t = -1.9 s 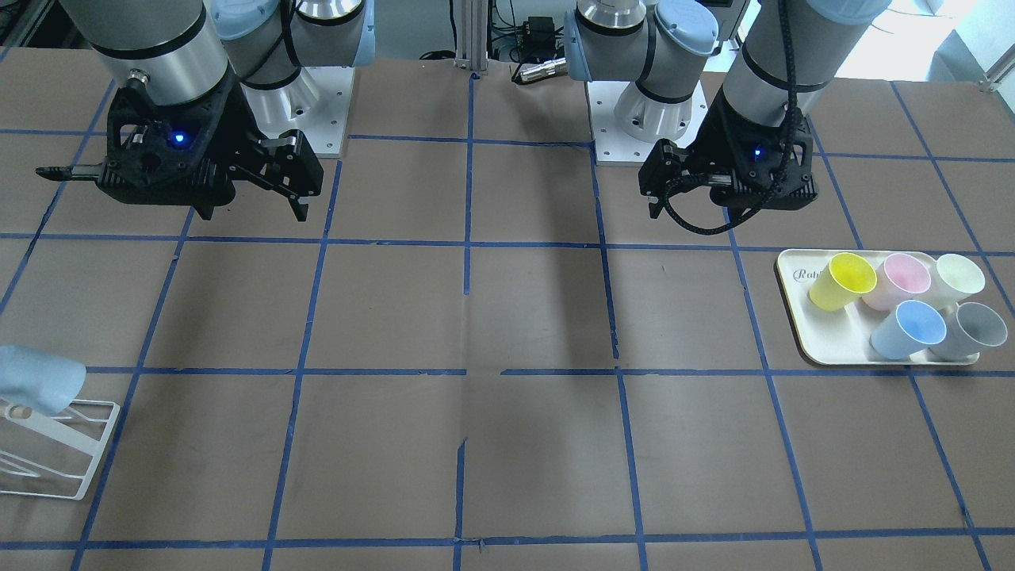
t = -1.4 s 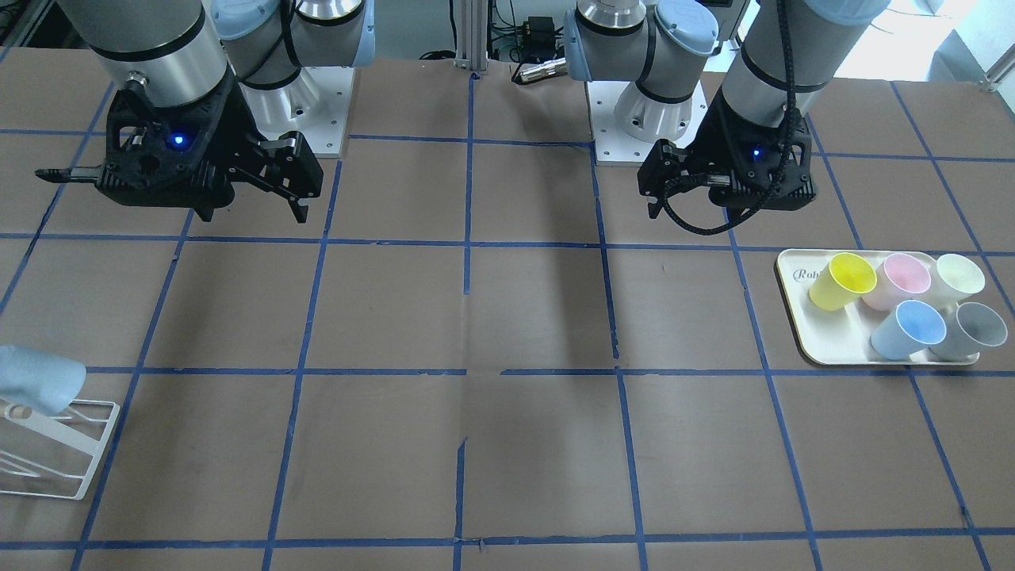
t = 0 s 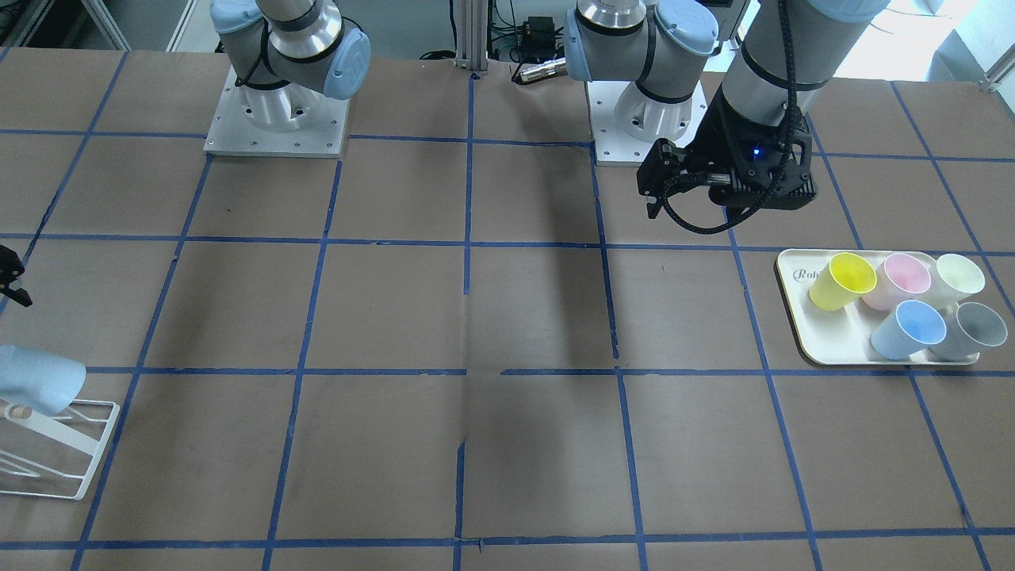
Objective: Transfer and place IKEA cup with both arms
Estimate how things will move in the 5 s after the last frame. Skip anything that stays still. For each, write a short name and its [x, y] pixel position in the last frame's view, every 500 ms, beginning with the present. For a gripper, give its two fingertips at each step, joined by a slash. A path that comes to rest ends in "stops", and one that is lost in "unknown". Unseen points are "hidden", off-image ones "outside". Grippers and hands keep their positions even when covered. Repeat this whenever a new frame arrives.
light blue cup: [36, 379] [36, 379] [36, 379] [36, 379] [36, 379] [36, 379] [37, 379] [37, 380] [38, 380] [33, 379] [21, 362]
robot's right gripper: [26, 299]/outside [29, 319]/outside [34, 333]/outside [41, 339]/outside [52, 340]/outside [51, 347]/outside [54, 350]/outside [55, 353]/outside [51, 356]/outside [44, 355]/outside [27, 339]/outside

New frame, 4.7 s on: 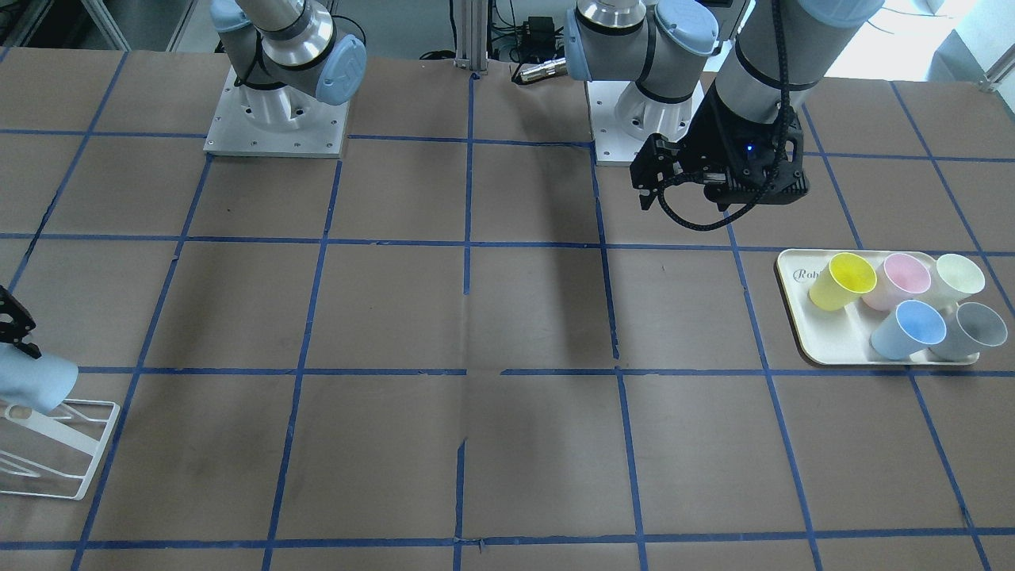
light blue cup: [30, 377] [14, 349] [4, 305] [19, 253] [105, 208] [192, 163] [298, 125] [380, 95] [398, 74] [416, 54] [421, 48]
robot's left gripper: [715, 206]/[646, 204] [712, 205]/[644, 204] [708, 206]/[640, 204] [660, 203]/[598, 197] [571, 174]/[528, 156] [548, 147]/[539, 121] [510, 110]/[519, 79] [463, 53]/[469, 6] [454, 56]/[460, 4] [442, 43]/outside [428, 26]/outside
robot's right gripper: [35, 352]/outside [17, 325]/outside outside outside [71, 172]/[27, 224] [170, 116]/[147, 180] [291, 79]/[279, 147] [367, 49]/[361, 117] [385, 24]/[380, 92] [389, 10]/[385, 78] [393, 6]/[388, 74]

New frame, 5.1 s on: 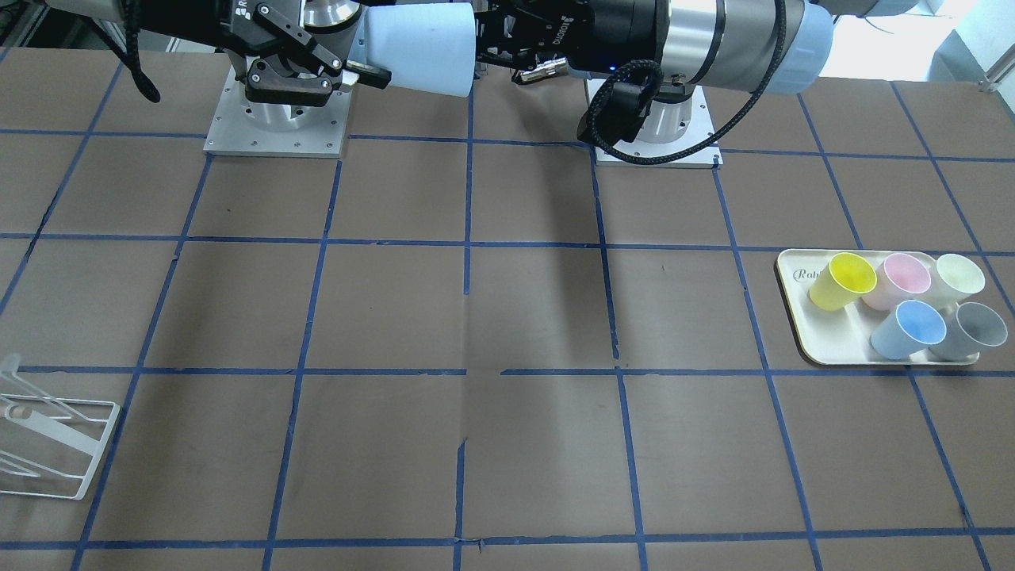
light blue cup: [422, 48] [422, 44] [423, 40] [423, 36] [427, 43] [491, 111] [557, 177] [634, 227] [731, 255] [820, 283] [847, 322]
robot's left gripper: [422, 21]/outside [416, 13]/outside [415, 11]/outside [413, 5]/outside [419, 2]/outside [474, 70]/[474, 69] [545, 178]/[544, 178] [615, 226]/[614, 226] [714, 248]/[713, 248] [799, 273]/[797, 273] [834, 310]/[832, 309]
robot's right gripper: [393, 5]/[388, 73] outside/[387, 67] outside/[385, 65] outside/[374, 68] outside/[355, 69] [333, 20]/[300, 111] [274, 116]/[215, 176] [244, 184]/[164, 210] [280, 208]/[201, 217] [281, 204]/[203, 205] [281, 202]/[203, 202]

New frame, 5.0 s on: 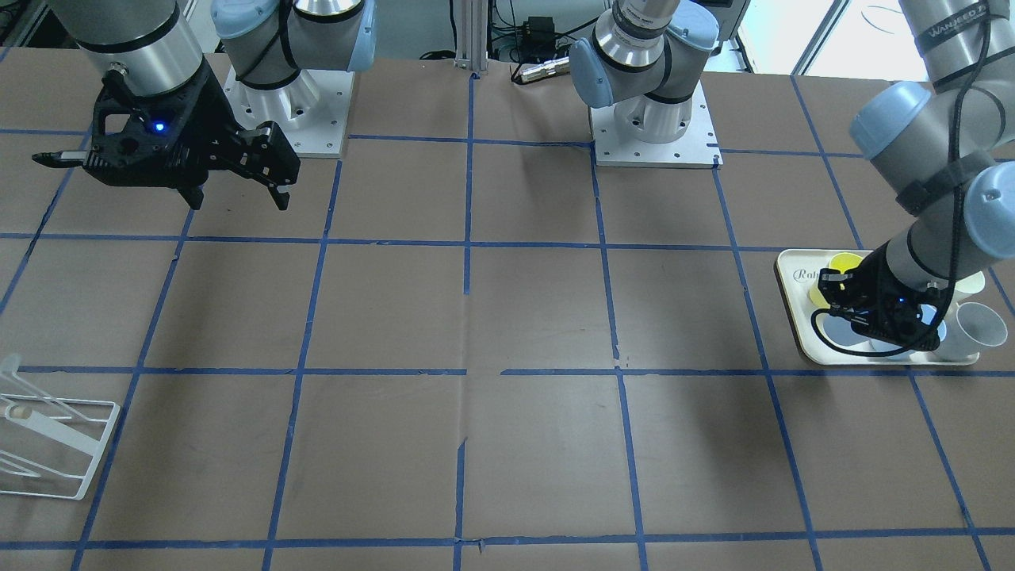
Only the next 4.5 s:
robot's left gripper: [834, 310]/[832, 309] [851, 325]/[849, 324] [849, 325]/[847, 324] [840, 322]/[835, 320] [856, 318]/[809, 300] [871, 302]/[814, 282] [838, 263]/[766, 245] [746, 217]/[672, 205] [710, 192]/[638, 180] [717, 188]/[645, 178]

